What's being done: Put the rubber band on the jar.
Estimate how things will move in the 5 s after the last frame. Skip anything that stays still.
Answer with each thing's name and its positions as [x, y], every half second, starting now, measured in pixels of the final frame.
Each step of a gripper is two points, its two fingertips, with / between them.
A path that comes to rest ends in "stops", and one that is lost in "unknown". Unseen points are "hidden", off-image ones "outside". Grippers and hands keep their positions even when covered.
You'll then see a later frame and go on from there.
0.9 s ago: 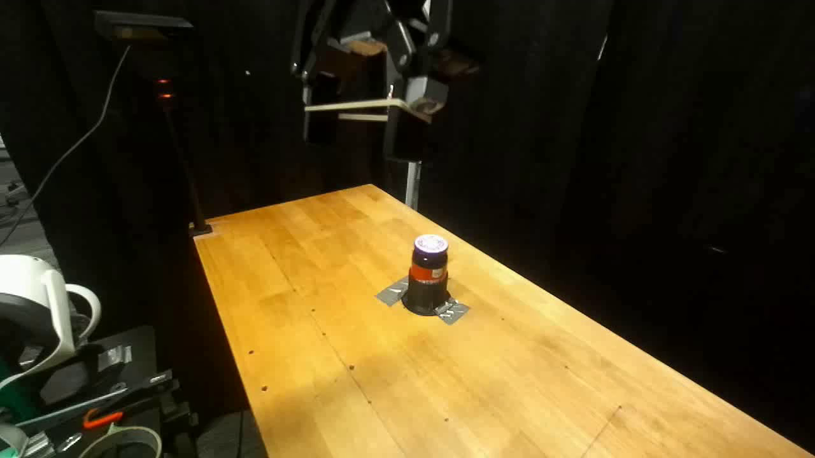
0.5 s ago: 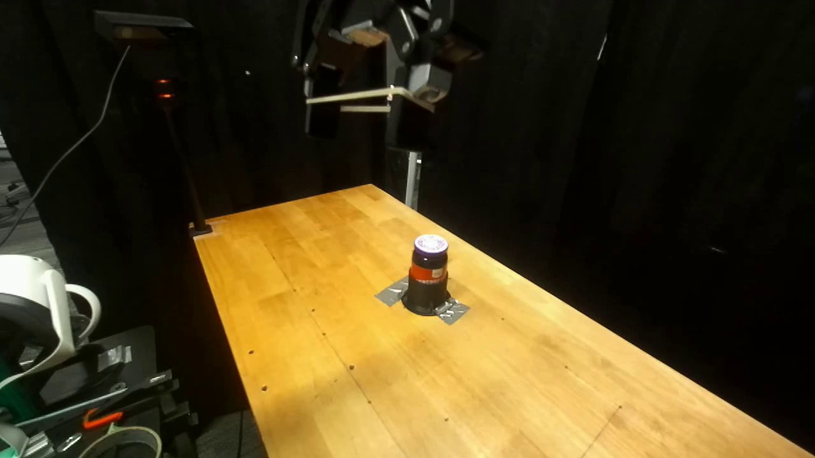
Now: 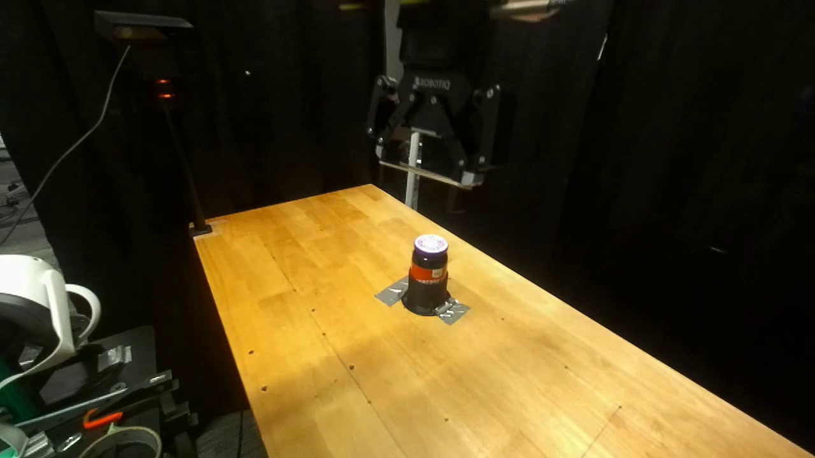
beige rubber band: [425, 173] [444, 209] [456, 220] [453, 224] [442, 233] [431, 242] [422, 247] [420, 253] [420, 254] [418, 258] [422, 261]
gripper: [454, 212]/[388, 186] [471, 247]/[421, 222] [479, 246]/[437, 226] [470, 242]/[435, 222] [459, 252]/[428, 231] [441, 264]/[411, 242] [432, 268]/[400, 246] [429, 278]/[396, 258] [435, 273]/[402, 257] [426, 275]/[396, 260] [413, 279]/[394, 270]

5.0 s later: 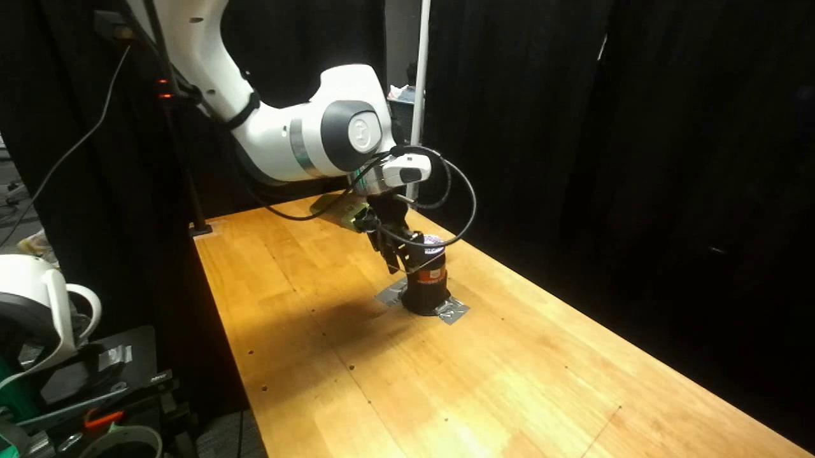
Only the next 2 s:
gripper: [413, 279]/[394, 270] [405, 271]/[401, 270] [405, 235]/[401, 234] [375, 254]/[370, 253] [396, 316]/[389, 314]

